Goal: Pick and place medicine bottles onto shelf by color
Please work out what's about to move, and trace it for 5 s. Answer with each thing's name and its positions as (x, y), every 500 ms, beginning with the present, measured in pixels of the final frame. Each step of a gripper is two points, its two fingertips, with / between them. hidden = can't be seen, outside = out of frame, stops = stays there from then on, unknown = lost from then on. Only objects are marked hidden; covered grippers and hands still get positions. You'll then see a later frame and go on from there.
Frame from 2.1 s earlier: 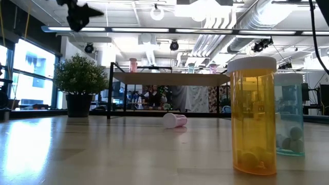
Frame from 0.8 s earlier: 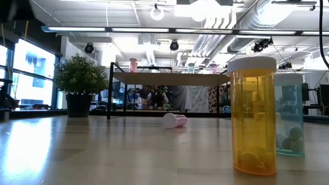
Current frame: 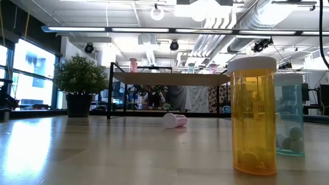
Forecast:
robot's left gripper: outside outside outside outside outside (72, 16)/(73, 5) outside outside outside stops
robot's right gripper: outside outside outside outside outside outside outside outside outside outside/(175, 6) (189, 3)/(188, 11)

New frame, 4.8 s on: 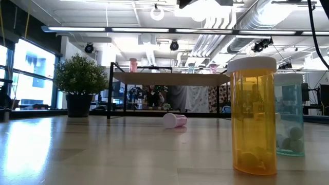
robot's right gripper: (182, 2)/(182, 10) outside/(194, 8) outside outside outside outside outside outside outside outside outside

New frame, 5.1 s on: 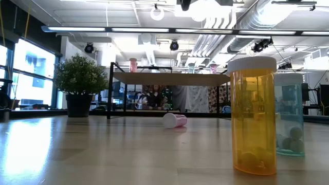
teal medicine bottle with white cap: hidden hidden hidden hidden (204, 31) (198, 51) (196, 57) (194, 63) (193, 66) stops
robot's right gripper: outside outside outside (198, 8)/(201, 10) (201, 33)/(204, 35) (194, 53)/(197, 55) (188, 61)/(192, 63) (191, 68)/(194, 69) (189, 70)/(193, 71) (187, 70)/(194, 72) (186, 69)/(195, 71)

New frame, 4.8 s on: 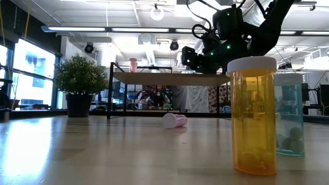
robot's left gripper: outside outside outside outside outside outside outside outside outside outside (20, 16)/outside
robot's right gripper: (186, 69)/(195, 72) (188, 66)/(197, 68) (187, 65)/(196, 68) (186, 65)/(195, 68) (187, 57)/(198, 61) (181, 37)/(191, 42) (193, 17)/(203, 24) outside/(222, 7) outside/(227, 7) outside/(228, 4) outside/(228, 4)

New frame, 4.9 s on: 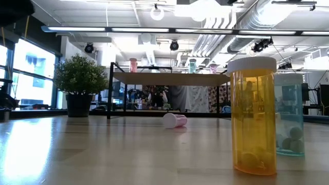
orange medicine bottle with white cap: hidden hidden hidden hidden hidden hidden (31, 59) (109, 53) (158, 43) stops
robot's left gripper: (30, 8)/outside outside outside outside outside outside (41, 62)/(23, 44) (130, 50)/(128, 39) (165, 40)/(166, 34) (163, 38)/(165, 36) (154, 40)/(156, 40)
robot's right gripper: outside/(228, 4) outside/(228, 4) outside/(228, 4) outside/(228, 4) outside/(228, 4) outside/(228, 4) outside/(227, 4) outside/(223, 1) outside/(220, 4) outside/(215, 8) outside/(212, 9)

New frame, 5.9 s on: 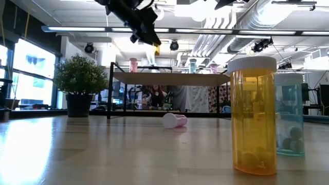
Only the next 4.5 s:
orange medicine bottle with white cap: (156, 47) (157, 55) (158, 63) (158, 68) stops
robot's left gripper: (157, 45)/(160, 44) (159, 59)/(162, 58) (160, 68)/(163, 67) (159, 69)/(162, 68) (158, 69)/(163, 67) (159, 61)/(165, 58) (154, 39)/(160, 34) (148, 18)/(152, 12) stops
robot's right gripper: (204, 1)/(214, 10) (204, 1)/(214, 10) (204, 1)/(214, 10) (204, 1)/(214, 10) (204, 1)/(214, 10) (205, 2)/(215, 11) (212, 6)/(222, 12) (234, 27)/(246, 29) (242, 48)/(254, 50) (244, 64)/(252, 66)

